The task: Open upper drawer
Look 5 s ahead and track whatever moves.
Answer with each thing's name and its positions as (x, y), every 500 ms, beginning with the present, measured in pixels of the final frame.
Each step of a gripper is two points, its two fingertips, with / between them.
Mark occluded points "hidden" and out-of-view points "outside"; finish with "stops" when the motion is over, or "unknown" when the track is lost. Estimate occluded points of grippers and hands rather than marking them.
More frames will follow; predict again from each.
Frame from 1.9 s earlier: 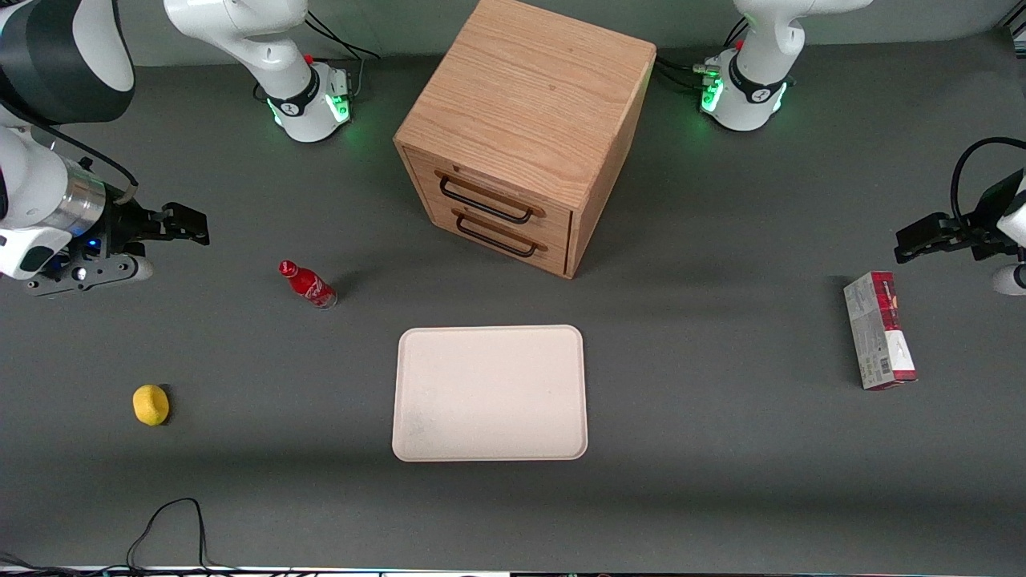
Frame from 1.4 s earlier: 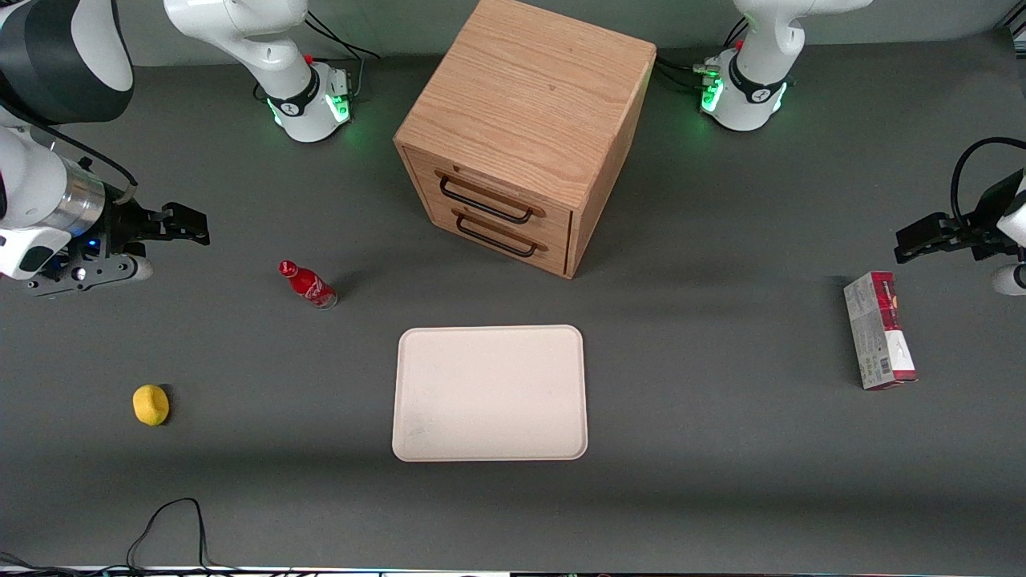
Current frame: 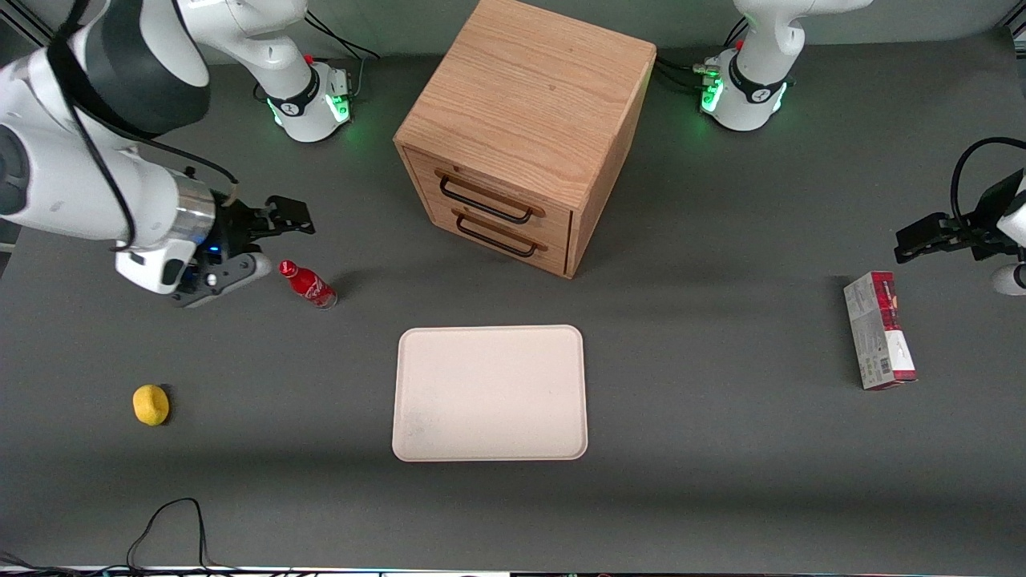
gripper: (263, 251)/(311, 228) (337, 262)/(381, 232) (375, 261)/(411, 222) (416, 250)/(443, 207) (447, 249)/(469, 205) (461, 244)/(482, 200) (466, 246)/(485, 202) stops

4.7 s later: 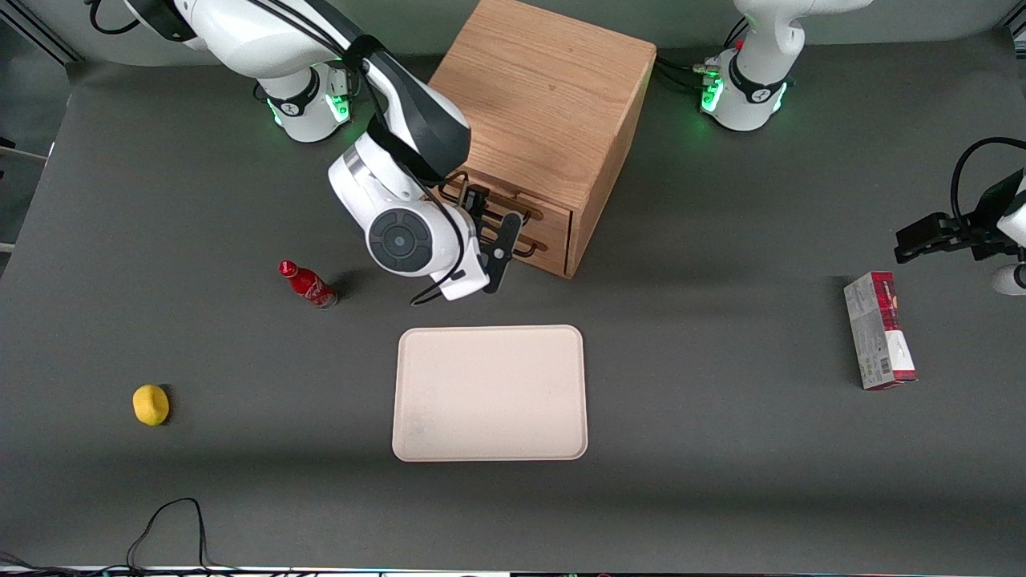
upper wooden drawer with black handle: (515, 133) (513, 136) (508, 147) (500, 163) (494, 178) (486, 193) (478, 208) (472, 219) (467, 229) (462, 238) (458, 247)
gripper: (466, 254)/(482, 207) (463, 256)/(479, 210) (454, 269)/(472, 224) (443, 285)/(463, 239) (437, 300)/(458, 255) (425, 320)/(449, 276) (420, 335)/(445, 292) (413, 347)/(438, 303) (407, 357)/(434, 314) (402, 367)/(430, 324) (396, 376)/(424, 334)

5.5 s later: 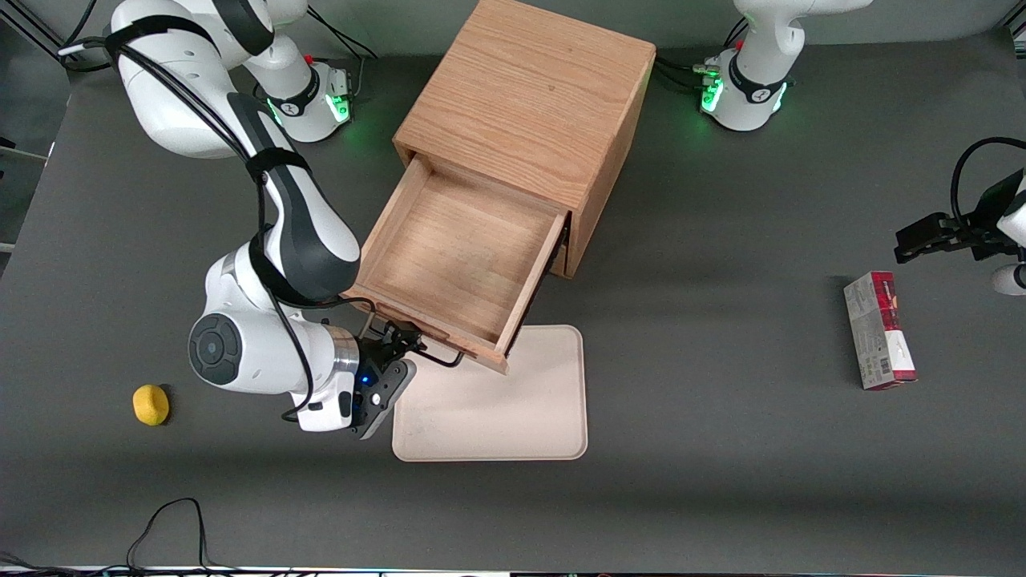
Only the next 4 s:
gripper: (391, 390)/(422, 348) (387, 394)/(418, 352) (384, 392)/(415, 350) (372, 380)/(402, 336) (295, 362)/(332, 316) (193, 317)/(242, 285) (174, 270)/(228, 257) (167, 268)/(222, 257) (163, 266)/(218, 256)

